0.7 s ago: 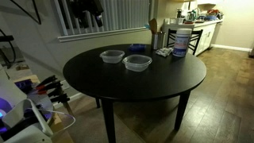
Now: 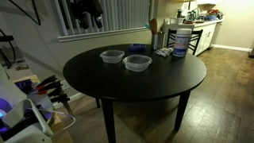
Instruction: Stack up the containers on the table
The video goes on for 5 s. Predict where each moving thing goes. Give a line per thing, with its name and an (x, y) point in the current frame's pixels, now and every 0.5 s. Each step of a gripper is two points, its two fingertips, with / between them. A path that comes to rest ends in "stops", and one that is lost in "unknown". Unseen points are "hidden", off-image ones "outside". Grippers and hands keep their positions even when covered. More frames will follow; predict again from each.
gripper: (100, 27)/(87, 29) (109, 25)/(96, 28) (119, 36)/(107, 36) (126, 47)/(114, 45) (130, 50)/(119, 48) (130, 50)/(118, 48) (135, 52)/(124, 51) (137, 55)/(126, 54) (138, 56)/(128, 56) (138, 58)/(128, 57) (136, 58)/(125, 57)

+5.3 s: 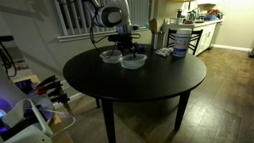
clear plastic container: (133, 61) (133, 62) (133, 62) (133, 62) (134, 61) (138, 61) (137, 58) (135, 52) (128, 51) (121, 51) (113, 51)
gripper: (134, 58)/(124, 56) (134, 57)/(124, 55) (134, 53)/(124, 52) (133, 56)/(123, 55) (131, 59)/(124, 58) (129, 59)/(127, 59) (130, 57)/(129, 57) (128, 47)/(127, 47) (116, 43)/(115, 43) (109, 44)/(109, 44) (106, 47)/(105, 47)

